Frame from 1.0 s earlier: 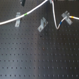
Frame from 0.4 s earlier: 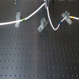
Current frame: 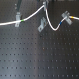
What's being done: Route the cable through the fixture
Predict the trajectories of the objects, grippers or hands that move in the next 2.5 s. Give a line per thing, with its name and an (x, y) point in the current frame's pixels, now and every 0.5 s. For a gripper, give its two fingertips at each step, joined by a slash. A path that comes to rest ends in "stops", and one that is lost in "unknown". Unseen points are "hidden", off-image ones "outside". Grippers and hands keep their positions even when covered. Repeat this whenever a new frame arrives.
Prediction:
robot gripper: (45, 11)/(47, 10) (43, 11)/(45, 11) (42, 12)/(43, 11) (41, 12)/(43, 12) (40, 13)/(42, 12) (39, 13)/(41, 13)

